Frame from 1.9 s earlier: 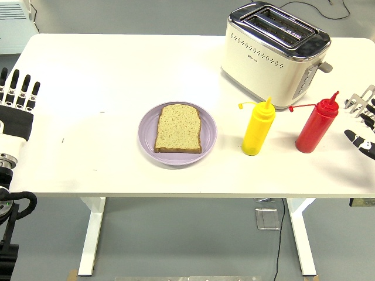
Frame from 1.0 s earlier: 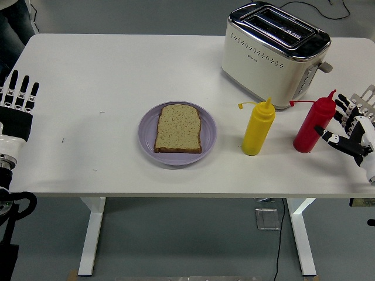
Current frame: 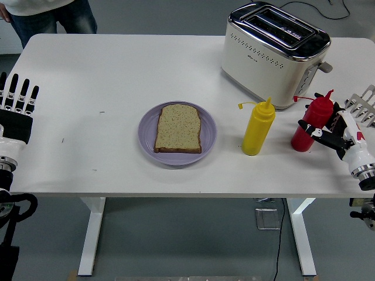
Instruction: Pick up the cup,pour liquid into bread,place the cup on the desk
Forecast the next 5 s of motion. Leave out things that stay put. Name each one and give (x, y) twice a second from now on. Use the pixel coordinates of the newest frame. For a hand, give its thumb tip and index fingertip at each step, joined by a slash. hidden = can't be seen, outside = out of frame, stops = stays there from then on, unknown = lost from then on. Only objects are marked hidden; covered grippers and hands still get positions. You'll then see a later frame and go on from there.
red squeeze bottle: (312, 123) (313, 123) (323, 124) (336, 109) (339, 73) (308, 42) (275, 32) (263, 25) (251, 27) (259, 8) (261, 2)
left robot hand: (0, 126)/(4, 73) (0, 127)/(2, 73) (0, 128)/(1, 74) (0, 128)/(0, 74) (0, 128)/(0, 74) (0, 129)/(0, 76) (0, 131)/(0, 79) stops
right robot hand: (300, 122)/(316, 95) (298, 117)/(305, 104) (304, 111)/(310, 103) (319, 93)/(321, 86) (321, 64)/(318, 52) (283, 40)/(284, 20) (253, 40)/(252, 10) (243, 45)/(228, 17) (236, 50)/(218, 21) (244, 31)/(228, 1) (246, 23)/(232, 0)

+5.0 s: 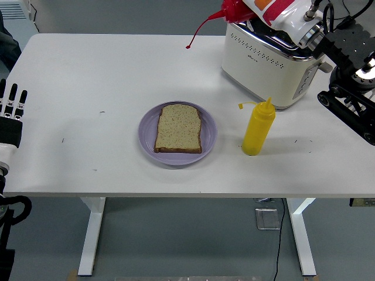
red squeeze bottle: (261, 1) (258, 13) (271, 11) (302, 3) (334, 12) (354, 37) (354, 73) (345, 99) (331, 110) (324, 114) (319, 118)
right robot hand: (246, 22)/(233, 0) (242, 34)/(227, 6) (245, 22)/(240, 5) (285, 1)/(289, 0) (328, 1)/(331, 0) (341, 15)/(341, 10) (345, 51)/(343, 45) (337, 77)/(336, 72) (322, 89)/(321, 85) (315, 93)/(314, 89) (310, 97)/(309, 94)

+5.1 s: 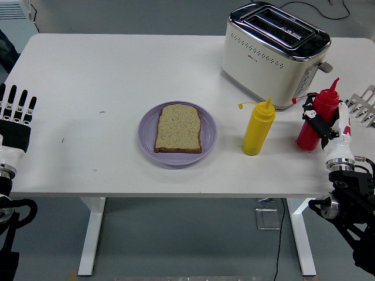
red squeeze bottle: (318, 118) (314, 118) (316, 120) (315, 122) (316, 124) stops
right robot hand: (309, 97)/(308, 94) (305, 97)/(304, 94) (308, 100)/(306, 97) (305, 105)/(303, 102) (302, 112)/(305, 104) (300, 118)/(311, 101) (298, 120)/(313, 99) (296, 123)/(321, 97) (301, 125)/(332, 103) (304, 128)/(336, 104) (309, 133)/(340, 106)

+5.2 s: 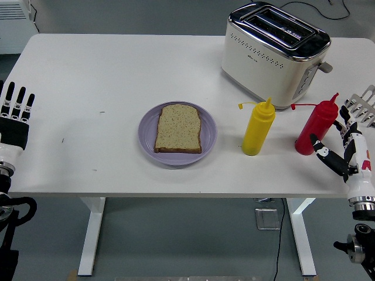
right robot hand: (312, 135)/(343, 108) (353, 133)/(369, 111) outside outside outside outside outside outside outside outside outside

